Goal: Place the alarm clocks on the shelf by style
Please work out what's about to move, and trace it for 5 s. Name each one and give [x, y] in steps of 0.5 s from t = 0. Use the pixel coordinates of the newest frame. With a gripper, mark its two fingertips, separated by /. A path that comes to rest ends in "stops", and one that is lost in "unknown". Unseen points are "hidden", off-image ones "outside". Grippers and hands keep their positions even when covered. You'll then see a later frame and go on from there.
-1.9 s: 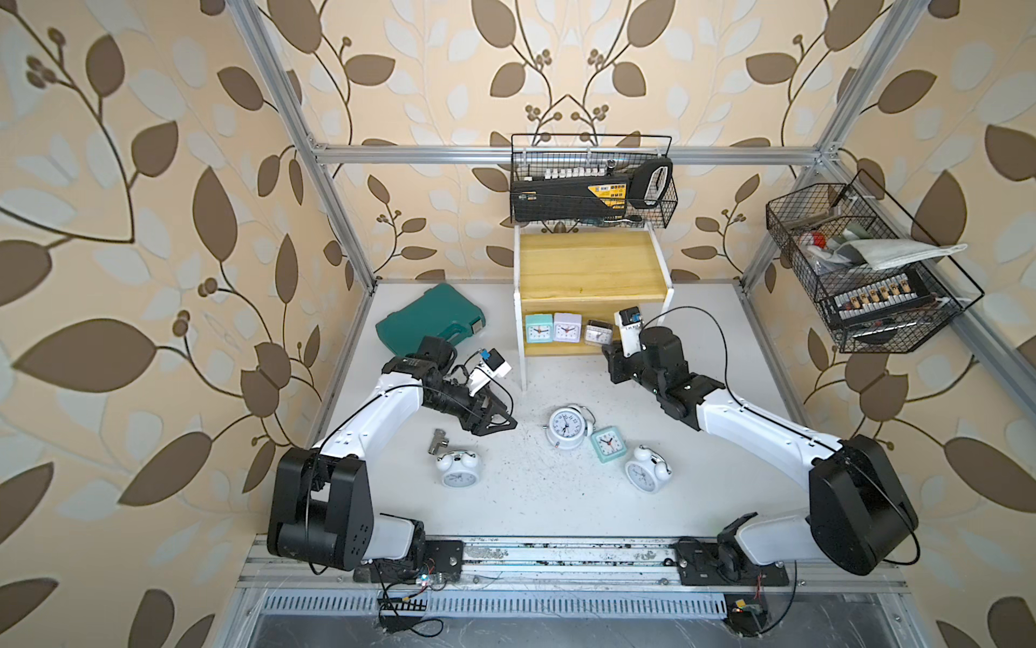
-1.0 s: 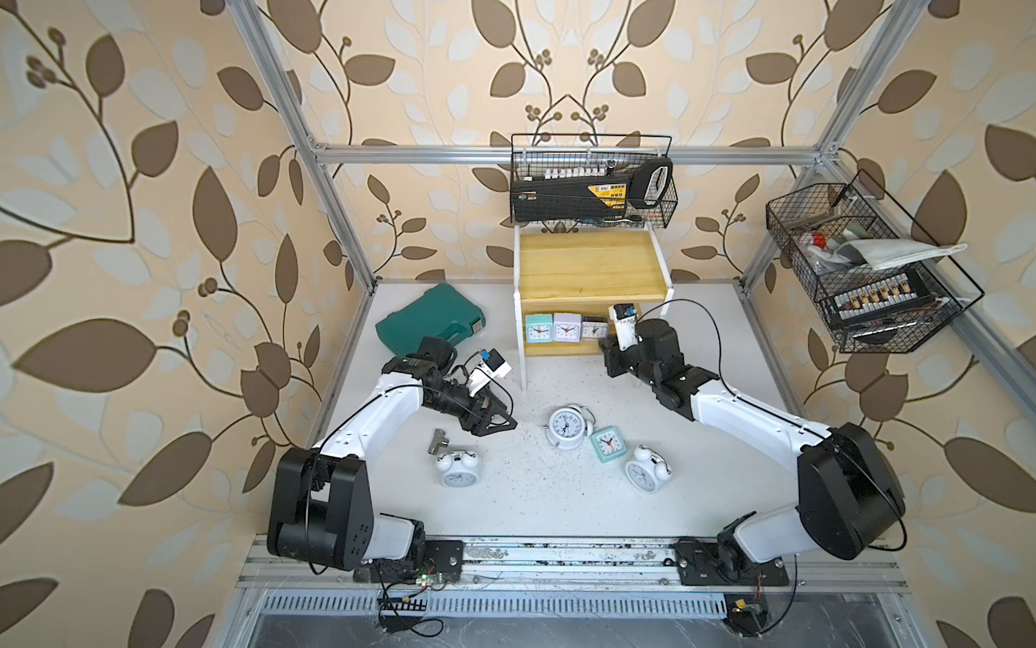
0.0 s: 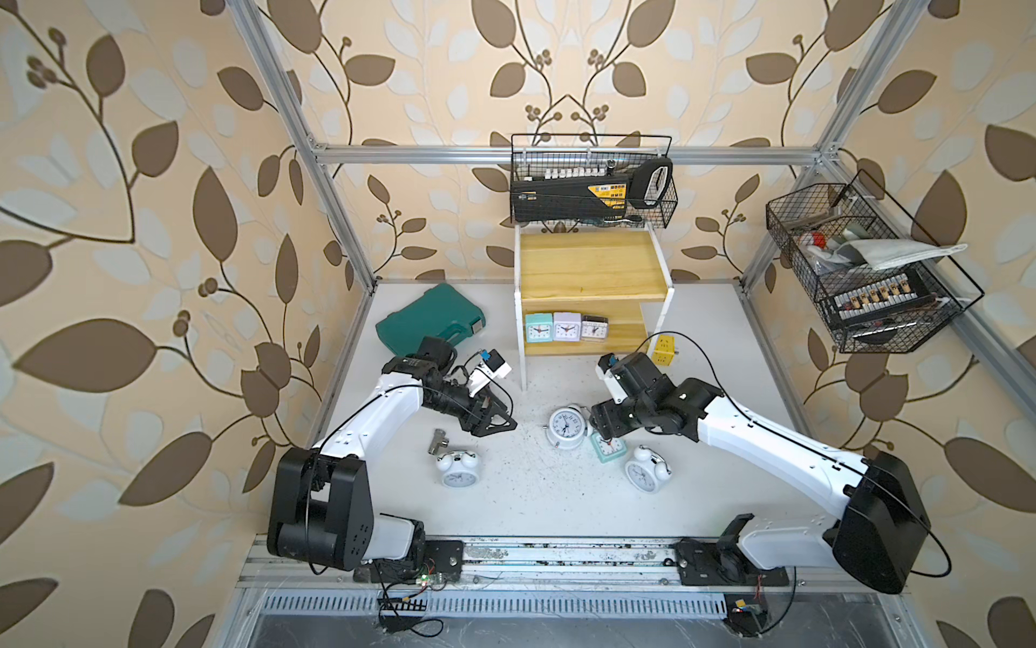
teal square clock: [609, 444] [609, 444] [610, 444] hidden [591, 410] [569, 410] [551, 408] [540, 407] [537, 407] [535, 413] [535, 415]
robot's left gripper: [506, 410]/[515, 425] [506, 410]/[515, 425] [506, 411]/[515, 426] [506, 411]/[515, 425] [512, 394]/[524, 405] [524, 400]/[538, 412] [528, 401]/[543, 414] [530, 404]/[544, 415] [533, 408]/[539, 414] [530, 414]/[535, 422] [529, 421]/[534, 431]
robot's right gripper: [592, 421]/[620, 409] [595, 445]/[625, 432] [595, 448]/[620, 436] [600, 438]/[622, 429] [587, 410]/[609, 411] [567, 400]/[583, 414] [548, 396]/[561, 412] [537, 394]/[550, 409] [535, 395]/[549, 410] [536, 392]/[554, 411] [530, 400]/[547, 420]

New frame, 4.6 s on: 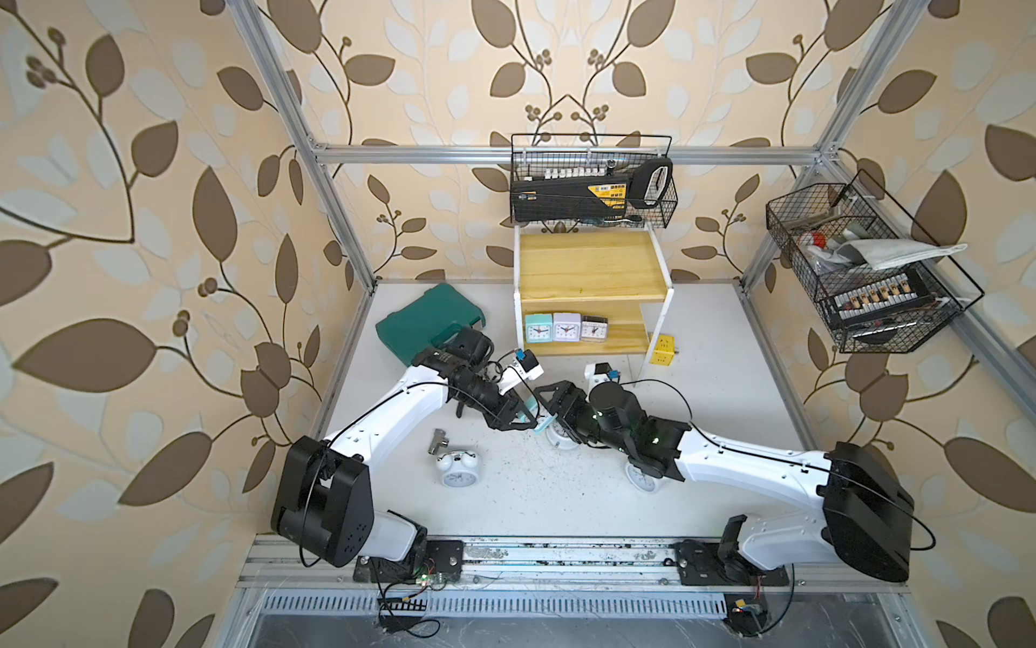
robot's right gripper: [536, 392]/[553, 412] [530, 400]/[547, 420] [532, 403]/[546, 421] [544, 402]/[557, 415] [586, 376]/[610, 380] [620, 348]/[647, 350] [618, 335]/[644, 337] stops

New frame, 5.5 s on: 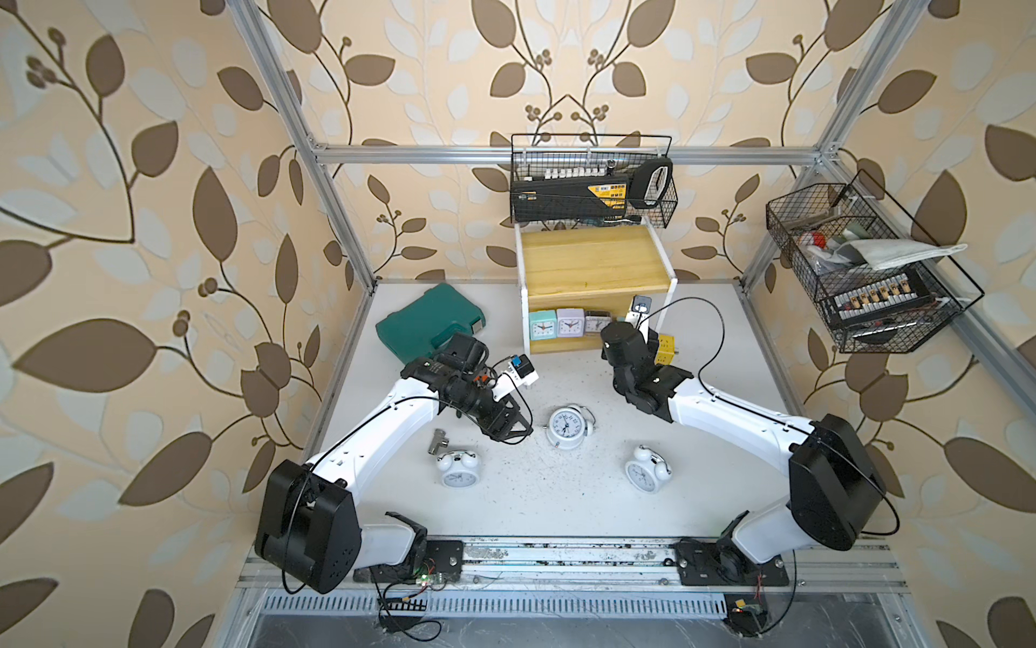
robot's left gripper: [518, 410]/[530, 431] [518, 410]/[530, 431] [519, 411]/[531, 431] [520, 411]/[531, 431] [520, 411]/[531, 431] [520, 411]/[531, 431] [520, 411]/[531, 431] [520, 411]/[531, 431] [519, 411]/[531, 432] [500, 409]/[513, 434] [462, 434]/[472, 467]
robot's right gripper: [617, 323]/[643, 328] [614, 324]/[645, 329] [617, 325]/[651, 332] [621, 333]/[656, 340] [623, 347]/[651, 352] [629, 344]/[652, 349] [629, 343]/[649, 347] [628, 336]/[645, 339] [629, 335]/[645, 338] [611, 340]/[644, 341] [588, 371]/[620, 364]

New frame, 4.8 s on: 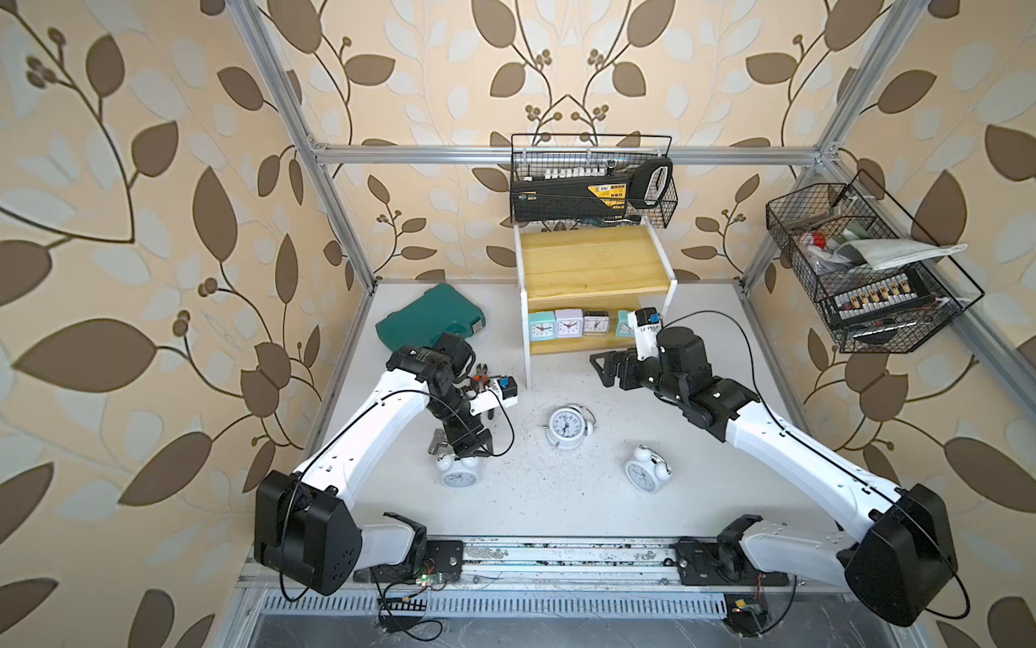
white twin-bell alarm clock: [458, 468] [458, 468] [458, 469] [466, 463] [487, 456] [497, 454] [498, 455] [501, 454] [506, 452] [521, 447] [547, 413]
robot's left gripper: [478, 424]/[489, 454] [453, 449]/[462, 483] [455, 456]/[462, 481] [459, 458]/[464, 477] [486, 440]/[490, 459] [496, 446]/[499, 465] [490, 446]/[495, 465] [500, 446]/[503, 465] [502, 442]/[505, 462] [506, 430]/[511, 461] [513, 402]/[523, 433]
robot's right gripper: [592, 358]/[627, 353] [588, 382]/[619, 375] [580, 393]/[605, 384] [561, 409]/[579, 393] [541, 459]/[545, 428] [522, 469]/[523, 435] [513, 463]/[515, 430] [517, 461]/[519, 430] [517, 461]/[518, 434] [530, 451]/[530, 435] [555, 417]/[557, 402]

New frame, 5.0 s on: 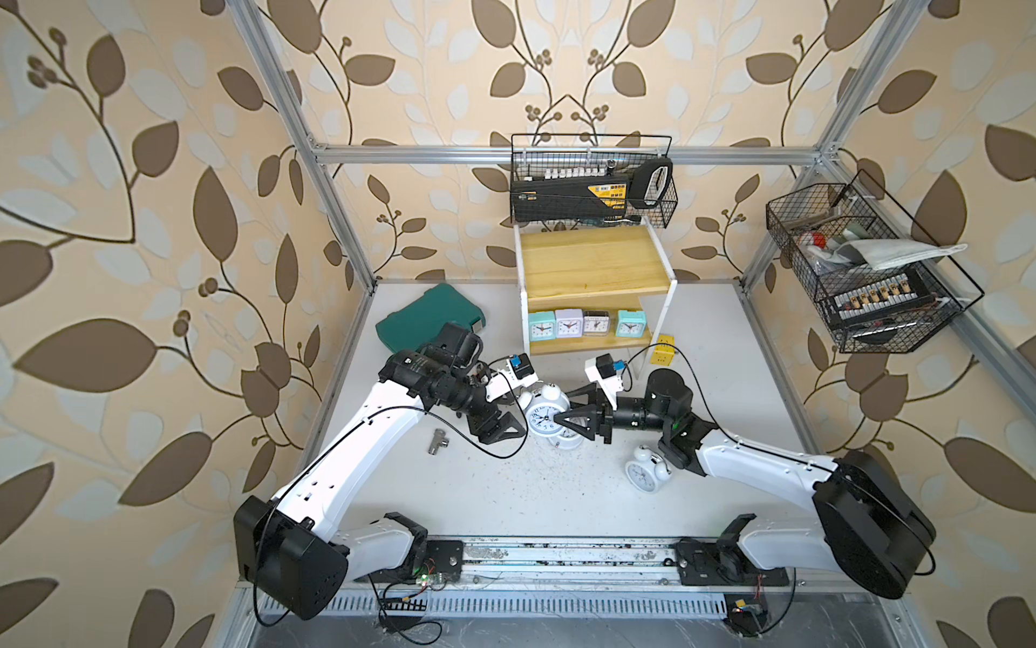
white twin-bell alarm clock: [547, 413] [552, 401] [557, 389] [556, 384] [552, 388] [548, 394] [547, 397] [552, 387] [557, 377] [571, 327] [574, 270]
robot's left gripper: [513, 402]/[523, 433] [524, 372]/[536, 395] [538, 375]/[543, 392] [542, 379]/[543, 390] [541, 382]/[542, 392] [537, 389]/[539, 400] [533, 394]/[535, 408] [532, 396]/[534, 410] [530, 392]/[533, 414] [525, 396]/[528, 419] [525, 397]/[527, 421]
robot's right gripper: [555, 417]/[558, 402] [572, 399]/[575, 389] [577, 389]/[578, 381] [566, 388]/[567, 380] [563, 390]/[565, 381] [560, 394]/[568, 376] [557, 405]/[561, 386] [556, 405]/[558, 392] [562, 394]/[563, 382] [595, 330]/[598, 316] [587, 268]/[590, 255]

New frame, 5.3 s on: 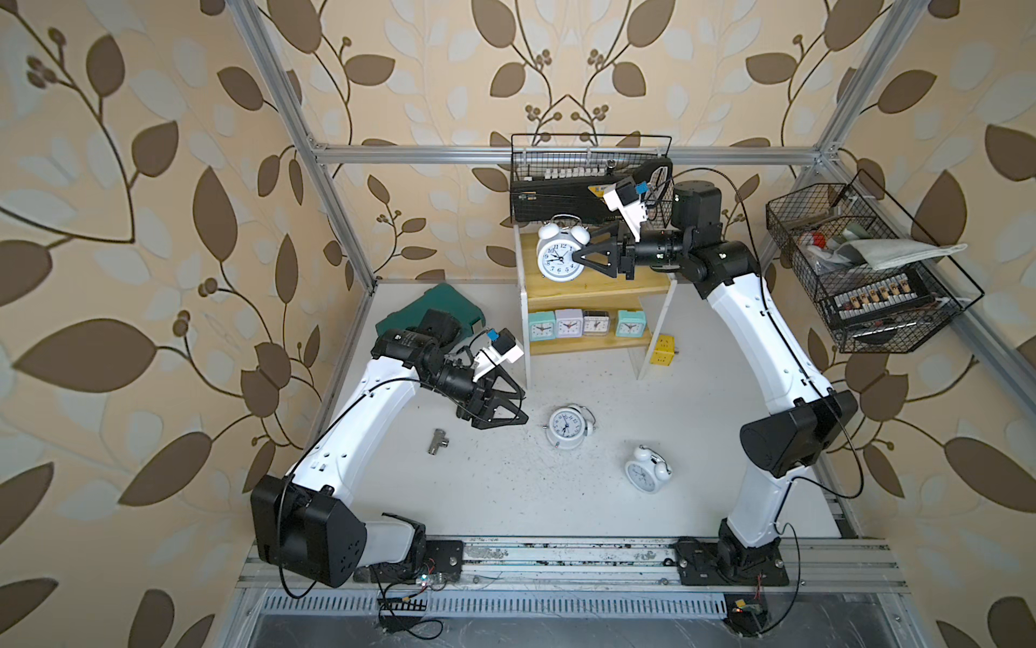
robot's right gripper: [574, 254]/[578, 242] [560, 258]/[563, 246] [557, 260]/[560, 247] [559, 264]/[567, 240] [577, 290]/[592, 263] [564, 357]/[585, 328] [554, 395]/[583, 373] [553, 428]/[588, 409] [554, 436]/[586, 417] [553, 430]/[579, 414] [549, 429]/[578, 410]

